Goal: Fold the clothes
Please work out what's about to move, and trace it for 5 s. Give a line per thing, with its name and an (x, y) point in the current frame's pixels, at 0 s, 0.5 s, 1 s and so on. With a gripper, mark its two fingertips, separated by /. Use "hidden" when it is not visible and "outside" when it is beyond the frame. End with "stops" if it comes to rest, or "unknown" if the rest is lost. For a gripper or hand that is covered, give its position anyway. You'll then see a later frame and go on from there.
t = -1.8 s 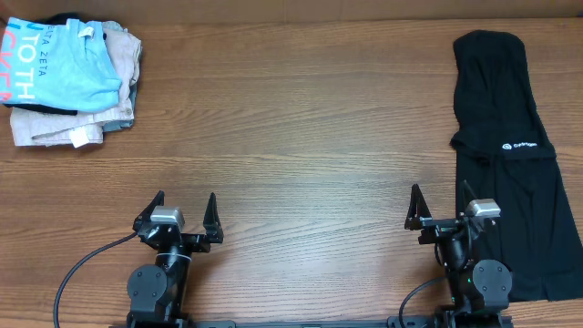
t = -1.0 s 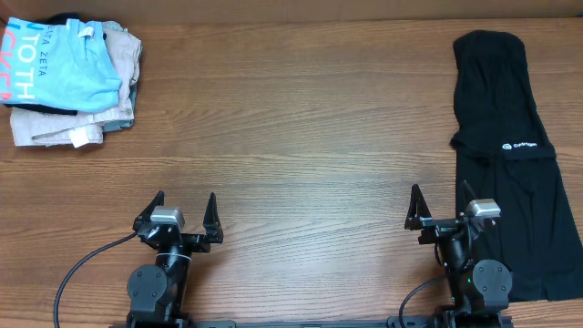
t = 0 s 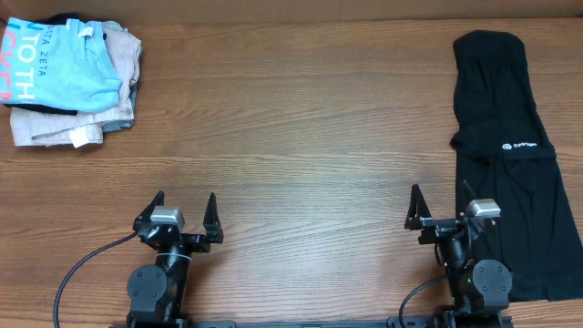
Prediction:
robot's left gripper: (164, 193)/(211, 194) (164, 193)/(211, 194) (164, 193)/(211, 194) (164, 193)/(211, 194) (163, 193)/(211, 194) (155, 194)/(203, 192) (138, 172)/(193, 171) (167, 97)/(219, 99) (204, 98)/(247, 95) (209, 108)/(247, 107) (207, 110)/(245, 109)
robot's right gripper: (415, 186)/(461, 183) (415, 186)/(461, 183) (415, 186)/(461, 183) (415, 186)/(461, 183) (414, 186)/(460, 182) (410, 187)/(457, 180) (421, 174)/(472, 164) (433, 105)/(488, 108) (442, 93)/(479, 99) (442, 126)/(471, 132) (458, 132)/(474, 135)

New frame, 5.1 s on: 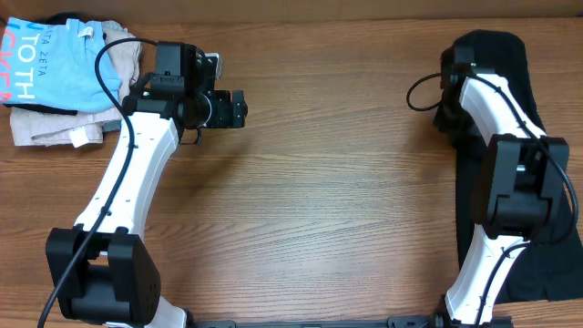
black t-shirt with white logo: (513, 178) (490, 178) (467, 178) (366, 177) (325, 184) (325, 184) (325, 184) (328, 179) (326, 154) stops
robot's left gripper: (207, 111)/(245, 109) (208, 109)/(237, 108) (182, 49)/(210, 47) (131, 54)/(175, 53) (166, 68)/(208, 70) (223, 118)/(256, 121) (224, 123)/(257, 125) (224, 122)/(257, 124) (224, 120)/(258, 122) (204, 117)/(245, 109) (174, 170)/(217, 152)
robot's right gripper: (458, 133)/(473, 137) (461, 149)/(461, 149) (402, 110)/(402, 110) (224, 207)/(245, 194) (312, 131)/(342, 129) (335, 152)/(356, 154) (337, 155)/(347, 157) (343, 101)/(344, 101) (381, 43)/(419, 59) (410, 80)/(455, 99) (405, 165)/(448, 187)

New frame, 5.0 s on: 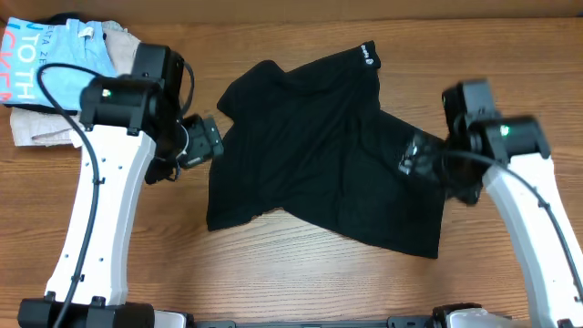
black t-shirt with white logo: (326, 154) (326, 154) (326, 154) (325, 155) (324, 155) (324, 132) (326, 117) (329, 118) (331, 116) (324, 105) (317, 93)
robot's left gripper: (174, 170)/(217, 152) (186, 221)/(218, 200) (191, 239)/(217, 215) (209, 226)/(209, 226) (212, 219)/(212, 219) (207, 183)/(208, 183) (131, 14)/(131, 14) outside outside outside (178, 69)/(178, 69)
robot's right gripper: (405, 165)/(448, 187) (401, 217)/(441, 243) (396, 225)/(433, 252) (400, 231)/(431, 260) (405, 240)/(423, 261) (413, 237)/(413, 238) (527, 97)/(527, 97) outside (528, 12)/(528, 12) outside (454, 91)/(454, 91)

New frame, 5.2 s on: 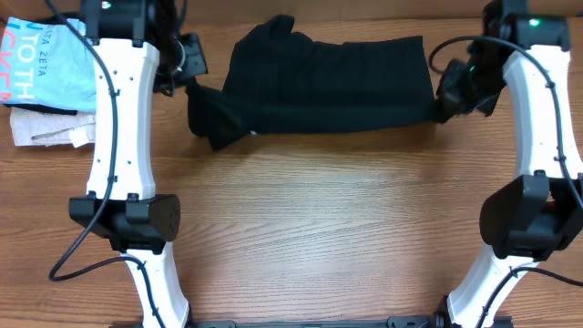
black t-shirt with white logo: (314, 89) (326, 103) (330, 113) (335, 123) (337, 127) (341, 133) (336, 120) (333, 111) stops
robot's left gripper: (193, 84)/(193, 83) (225, 136)/(225, 136) (226, 131)/(226, 131) (227, 128)/(227, 128) (227, 128)/(227, 128) (220, 140)/(220, 140) (222, 108)/(222, 108) (237, 58)/(238, 57) (228, 61)/(258, 55) (204, 78)/(251, 70) (194, 101)/(244, 91)
robot's right gripper: (441, 111)/(442, 112) (433, 186)/(436, 188) (415, 197)/(436, 210) (418, 221)/(434, 235) (422, 224)/(422, 224) (436, 233)/(436, 233) (440, 193)/(440, 193) (440, 148)/(440, 148) (423, 141)/(443, 155) (426, 135)/(455, 154) (432, 172)/(464, 192)

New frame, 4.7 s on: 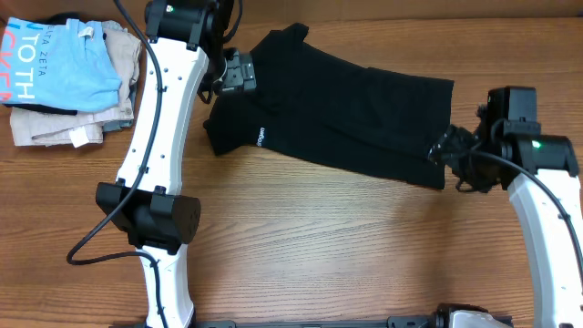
black t-shirt with white logo: (332, 110) (332, 110) (332, 110) (332, 110) (332, 110) (332, 110) (332, 110) (332, 110) (326, 113) (317, 124) (317, 124)
robot's left gripper: (193, 98)/(242, 90) (189, 102)/(243, 91) (203, 138)/(245, 122) (199, 132)/(235, 120) (208, 135)/(224, 129) (216, 146)/(229, 141) (230, 125)/(248, 118) (231, 126)/(233, 125) (223, 124)/(223, 124) (234, 143)/(234, 143) (231, 141)/(232, 141)
robot's right gripper: (430, 153)/(460, 173) (435, 180)/(468, 200) (435, 164)/(470, 183) (424, 170)/(458, 186) (424, 166)/(457, 182) (424, 164)/(457, 180) (424, 161)/(457, 177) (424, 160)/(457, 175) (415, 178)/(446, 195) (409, 184)/(432, 200) (417, 172)/(437, 189)

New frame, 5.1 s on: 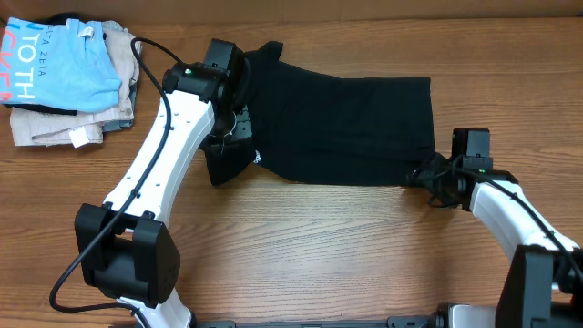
black t-shirt with white logo: (317, 124) (318, 127) (316, 147) (315, 170) (316, 178) (316, 178) (316, 178) (316, 178) (316, 177) (312, 171) (314, 177)
robot's left gripper: (230, 141)/(230, 141) (230, 138)/(230, 138) (218, 175)/(218, 175) (212, 198)/(219, 197) (214, 177)/(252, 171) (244, 75)/(282, 76) (253, 84)/(285, 86) (256, 87)/(274, 89) (260, 82)/(260, 82) (241, 95)/(241, 95) (251, 150)/(251, 150)
robot's right gripper: (418, 170)/(437, 186) (422, 172)/(432, 181) (441, 202)/(442, 203) (438, 208)/(455, 220) (432, 179)/(458, 196) (436, 133)/(469, 149) (440, 135)/(474, 151) stops

